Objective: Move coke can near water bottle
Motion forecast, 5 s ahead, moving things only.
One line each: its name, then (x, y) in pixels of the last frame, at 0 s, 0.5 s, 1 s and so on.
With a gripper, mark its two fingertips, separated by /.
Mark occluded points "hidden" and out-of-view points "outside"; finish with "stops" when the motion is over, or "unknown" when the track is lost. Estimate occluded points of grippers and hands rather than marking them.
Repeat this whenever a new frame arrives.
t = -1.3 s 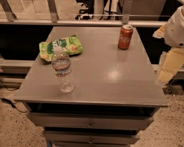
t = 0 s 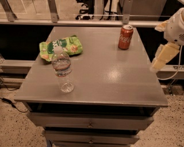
red coke can: (125, 37) (125, 37) (125, 37) (125, 37) (125, 37) (125, 37) (125, 37) (125, 33) (123, 28) (118, 32) (108, 42)
robot gripper: (153, 70)/(156, 28) (146, 58)/(154, 24) (142, 49)/(153, 21) (134, 47)/(147, 22) (127, 44)/(142, 23) (122, 43)/(135, 25) (121, 39)/(127, 30) (120, 34)/(126, 26) (119, 30)/(125, 21) (113, 35)/(119, 25) (105, 46)/(110, 34)

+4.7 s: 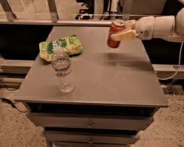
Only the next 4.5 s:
red coke can: (116, 34) (105, 46) (97, 55) (91, 61) (87, 67) (84, 70) (82, 71) (81, 71) stops
robot gripper: (111, 37)/(117, 27) (102, 50)/(107, 38) (95, 59)/(98, 46) (89, 66)/(92, 52) (85, 72)/(87, 57) (82, 75)/(83, 60) (82, 79)/(81, 59) (84, 82)/(80, 56) (85, 85)/(78, 53) (96, 80)/(88, 44)

